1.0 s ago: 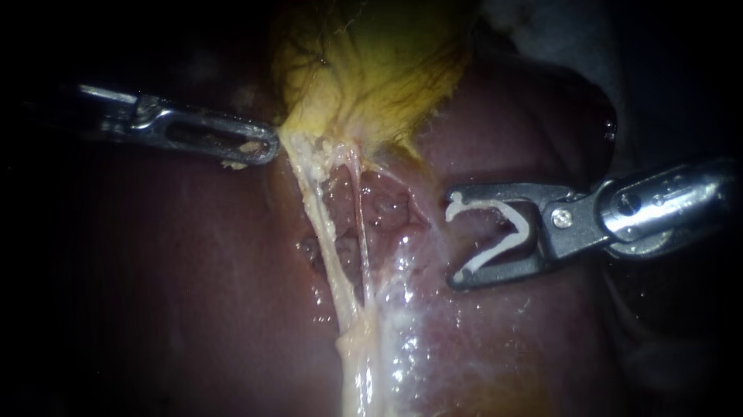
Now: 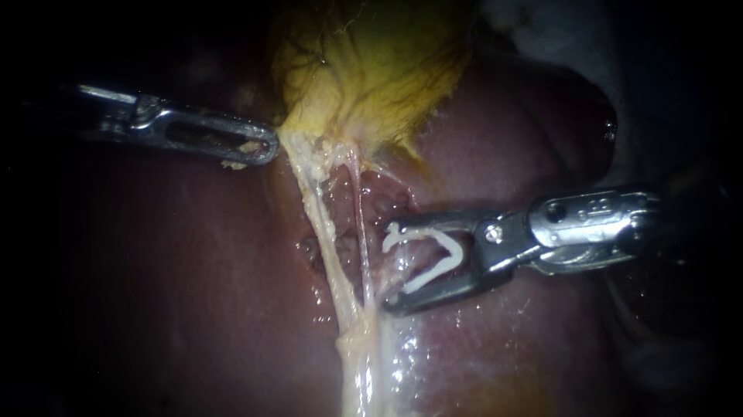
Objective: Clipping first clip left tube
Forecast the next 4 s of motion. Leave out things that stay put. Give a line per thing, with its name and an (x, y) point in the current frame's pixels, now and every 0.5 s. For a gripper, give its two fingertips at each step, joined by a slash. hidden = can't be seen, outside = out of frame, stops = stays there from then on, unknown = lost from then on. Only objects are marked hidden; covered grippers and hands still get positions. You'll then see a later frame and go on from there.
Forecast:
white surgical clip: (424, 256) (402, 265) (391, 272) (381, 276) (361, 291) (348, 306) (341, 320) (337, 326) (336, 329)
right gripper: (387, 227)/(383, 307) (369, 238)/(366, 312) (361, 248)/(358, 315) (352, 253)/(348, 315) (326, 275)/(330, 330) (310, 294)/(324, 347) (300, 311)/(326, 366) (297, 320)/(322, 371) (295, 327)/(318, 373)

